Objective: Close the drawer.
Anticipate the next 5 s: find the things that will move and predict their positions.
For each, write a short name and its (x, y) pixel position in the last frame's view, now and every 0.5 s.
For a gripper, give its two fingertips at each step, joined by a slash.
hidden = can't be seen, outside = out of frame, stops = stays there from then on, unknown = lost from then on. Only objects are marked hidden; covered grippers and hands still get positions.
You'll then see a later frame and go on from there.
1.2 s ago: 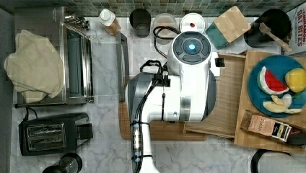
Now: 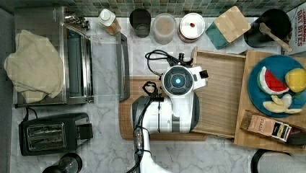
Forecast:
wooden drawer: (217, 93) (217, 93) (217, 93) (217, 93) (218, 93) (221, 94) (242, 97) (262, 99) (266, 99) stops
gripper: (178, 87)/(174, 85) (176, 86)/(173, 84) (170, 82)/(166, 81) (170, 84)/(167, 83) (174, 88)/(170, 87) (178, 88)/(174, 87) (195, 90)/(192, 90) (223, 94)/(219, 94) stops

